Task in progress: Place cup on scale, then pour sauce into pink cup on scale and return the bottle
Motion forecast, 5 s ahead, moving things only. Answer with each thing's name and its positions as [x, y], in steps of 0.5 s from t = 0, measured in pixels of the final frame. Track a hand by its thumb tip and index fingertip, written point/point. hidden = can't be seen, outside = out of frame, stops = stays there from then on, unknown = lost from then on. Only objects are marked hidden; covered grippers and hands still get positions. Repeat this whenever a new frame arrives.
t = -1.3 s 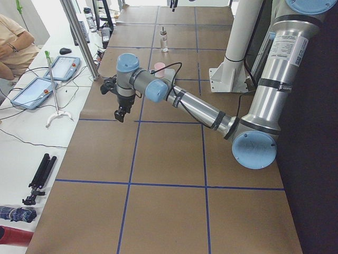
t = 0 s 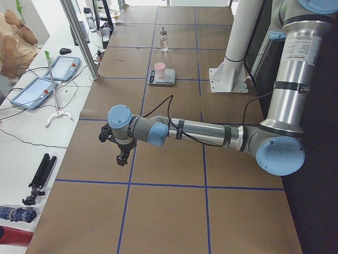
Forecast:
human hand on the left: [6, 36]/[12, 36] [20, 32]/[25, 32] [34, 28]/[39, 28] [38, 27]/[42, 27] [38, 26]/[42, 26] [38, 27]/[42, 26] [38, 27]/[42, 27] [38, 28]/[43, 28] [35, 30]/[39, 29] [26, 33]/[30, 32] [18, 37]/[21, 35]
human hand on the right: [9, 11]/[5, 12] [20, 15]/[17, 17] [31, 20]/[29, 22] [33, 17]/[31, 20] [32, 13]/[29, 18] [34, 14]/[31, 19] [35, 15]/[33, 19] [32, 14]/[30, 18] [29, 17]/[27, 20] [25, 25]/[22, 28] [20, 32]/[17, 35]

